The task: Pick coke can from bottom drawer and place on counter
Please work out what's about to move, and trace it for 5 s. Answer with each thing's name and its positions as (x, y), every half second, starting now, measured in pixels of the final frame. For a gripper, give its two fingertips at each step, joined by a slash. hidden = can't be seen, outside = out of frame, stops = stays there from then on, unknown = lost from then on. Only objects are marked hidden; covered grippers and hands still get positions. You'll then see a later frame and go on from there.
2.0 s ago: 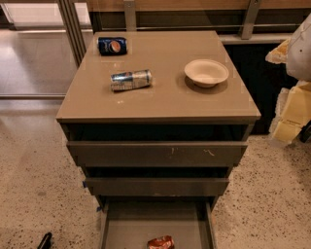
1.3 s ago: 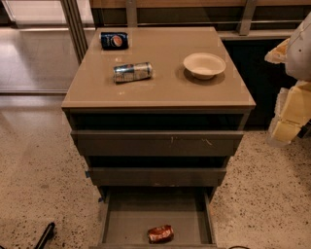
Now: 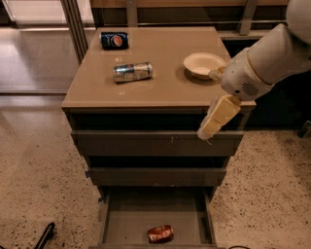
robot gripper: (202, 136)/(210, 74) (185, 138)/(194, 82) (177, 134)/(186, 90) (177, 128)/(180, 108) (180, 137)/(179, 133) (177, 148)/(176, 145) (175, 147)/(175, 144) (169, 164)/(176, 143) (163, 180)/(177, 142) (158, 194)/(177, 145) (156, 200)/(173, 158)

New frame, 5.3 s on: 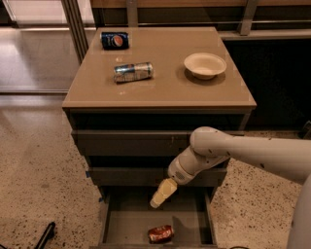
robot gripper: (154, 205)/(171, 166) (153, 210)/(169, 172) (152, 215)/(168, 177) (151, 221)/(166, 184) (148, 226)/(162, 189) (149, 228)/(163, 192) (151, 231)/(164, 195) (153, 234)/(164, 195) (153, 236)/(162, 196) (152, 240)/(158, 200) (153, 240)/(155, 201)

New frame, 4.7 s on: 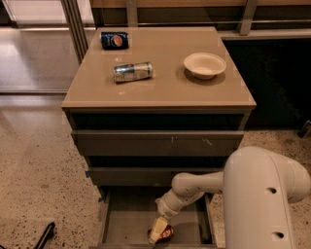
robot gripper: (152, 241)/(156, 201) (154, 239)/(154, 200) (154, 240)/(154, 203) (153, 242)/(156, 206) (153, 244)/(158, 209) (157, 243)/(162, 211) (160, 241)/(165, 213) (163, 240)/(167, 214) (162, 239)/(166, 213) (161, 240)/(165, 214) (160, 242)/(165, 215)

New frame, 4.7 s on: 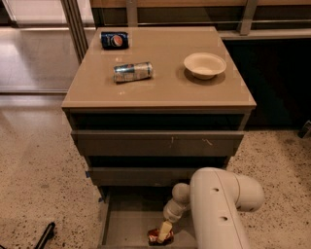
red coke can: (161, 236) (161, 237) (160, 236) (162, 225) (164, 220) (164, 220) (164, 220) (166, 219) (170, 218) (169, 216) (168, 213)
robot gripper: (160, 241)/(165, 214) (160, 243)/(165, 215) (159, 244)/(164, 217) (159, 236)/(164, 215) (161, 230)/(164, 213) (161, 229)/(164, 213) (161, 228)/(165, 213) (163, 227)/(168, 211) (165, 227)/(173, 210) (165, 226)/(172, 207) (166, 224)/(172, 205)

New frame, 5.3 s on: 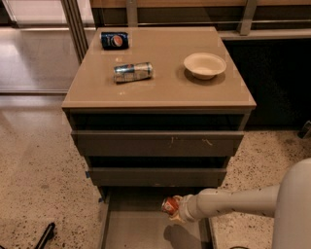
red coke can: (173, 207) (177, 200) (180, 197) (187, 187) (196, 173) (200, 168) (203, 164) (204, 157) (202, 145) (200, 133) (195, 119)
robot gripper: (171, 218)/(176, 197) (176, 212)/(181, 191) (179, 210)/(184, 187) (186, 200)/(190, 176) (196, 187)/(198, 160) (199, 183)/(201, 155) (202, 180)/(204, 150) (204, 173)/(206, 142) (202, 162)/(203, 129) (200, 152)/(201, 116) (195, 137)/(196, 102)

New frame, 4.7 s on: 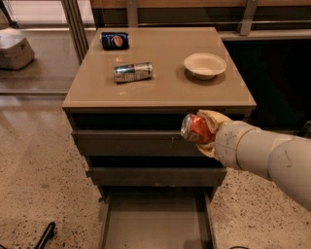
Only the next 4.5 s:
red coke can: (199, 129) (193, 114) (183, 102) (171, 91) (158, 81) (156, 82) (156, 84) (156, 86) (155, 85) (155, 84)
robot gripper: (200, 148)/(200, 112) (193, 132)/(195, 97) (183, 119)/(184, 86) (172, 108)/(171, 75) (160, 96)/(157, 65) (159, 97)/(156, 67) (159, 99)/(155, 70) (158, 100)/(155, 72) (159, 100)/(155, 70) (159, 100)/(154, 69)

